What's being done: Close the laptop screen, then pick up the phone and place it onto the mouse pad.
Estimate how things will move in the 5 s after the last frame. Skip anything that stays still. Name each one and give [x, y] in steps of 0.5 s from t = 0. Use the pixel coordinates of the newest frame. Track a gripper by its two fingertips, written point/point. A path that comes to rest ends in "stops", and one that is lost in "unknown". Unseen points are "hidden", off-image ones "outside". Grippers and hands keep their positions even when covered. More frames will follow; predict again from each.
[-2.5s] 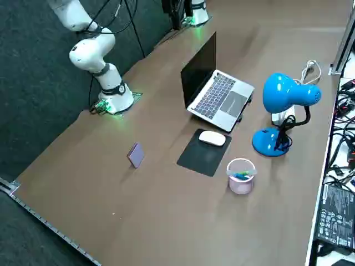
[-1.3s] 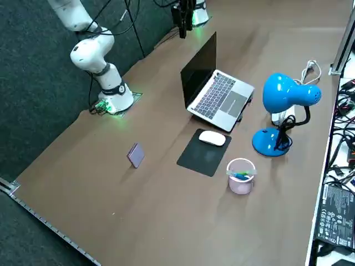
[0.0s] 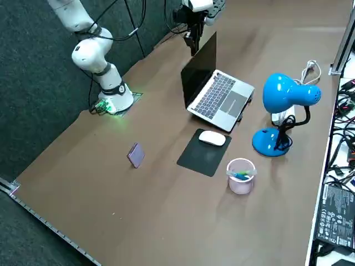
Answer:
silver laptop: [214, 90] [217, 94] [220, 99] stops
black robot gripper: [194, 55]/[196, 53] [202, 64]/[204, 62] [210, 73]/[212, 71] [215, 85]/[217, 83] [220, 94]/[221, 92] [216, 92]/[218, 90] [212, 91]/[213, 88] [202, 92]/[203, 90] [191, 94]/[192, 91] [181, 99]/[182, 96] [169, 111]/[170, 108]

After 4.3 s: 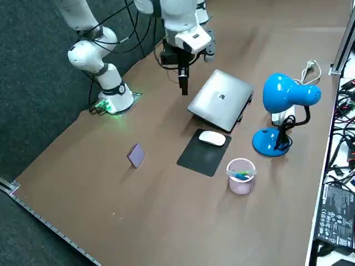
purple folding phone: [136, 155] [136, 155] [136, 155] [136, 155] [136, 155] [136, 155] [136, 155] [136, 155] [138, 155] [139, 155] [148, 152]
black robot gripper: [185, 95]/[185, 92] [173, 107]/[174, 104] [161, 119]/[163, 116] [149, 131]/[151, 129] [144, 140]/[144, 136] [140, 148]/[136, 144] [141, 152]/[135, 147] [141, 154]/[135, 149] [141, 154]/[136, 149] [141, 154]/[138, 150] [150, 150]/[147, 147]

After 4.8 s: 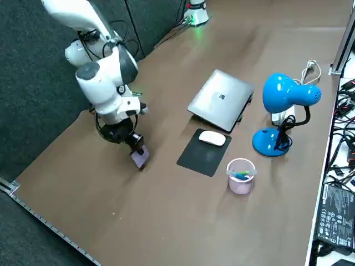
purple folding phone: [140, 155] [164, 146] [185, 139] [193, 143] [200, 147] [207, 151] [208, 153] [209, 155] stops
black robot gripper: [141, 154]/[139, 151] [166, 143]/[163, 141] [188, 135]/[185, 133] [195, 140]/[193, 138] [203, 144]/[200, 142] [210, 148]/[207, 146] [211, 150]/[208, 148] [211, 152]/[209, 150] stops

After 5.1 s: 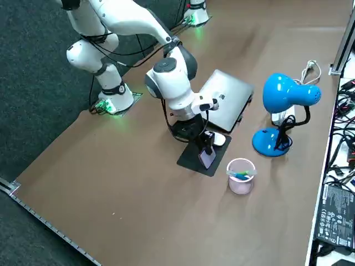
purple folding phone: [207, 157] [206, 157] [203, 157] [199, 156] stops
black robot gripper: [210, 154]/[207, 152] [211, 154]/[202, 150] [212, 145]/[202, 140] [214, 137]/[203, 130] [214, 123]/[206, 114] [213, 107]/[211, 97] [211, 89]/[214, 76] [210, 65]/[215, 49] [202, 52]/[209, 36] [191, 45]/[200, 30] [180, 38]/[190, 24]

